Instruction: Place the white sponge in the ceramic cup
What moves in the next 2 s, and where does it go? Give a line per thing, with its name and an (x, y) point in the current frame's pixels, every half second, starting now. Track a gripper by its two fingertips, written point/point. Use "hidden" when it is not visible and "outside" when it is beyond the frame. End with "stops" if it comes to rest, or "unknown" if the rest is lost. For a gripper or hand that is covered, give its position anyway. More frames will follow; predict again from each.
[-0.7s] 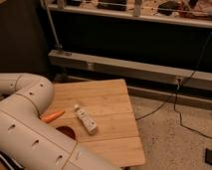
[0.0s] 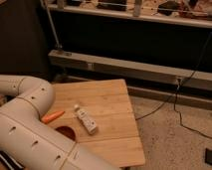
robot's right gripper: (5, 108)/(18, 91) (5, 110)/(19, 90) (5, 109)/(18, 89) outside/(17, 83) (13, 80)/(36, 70)

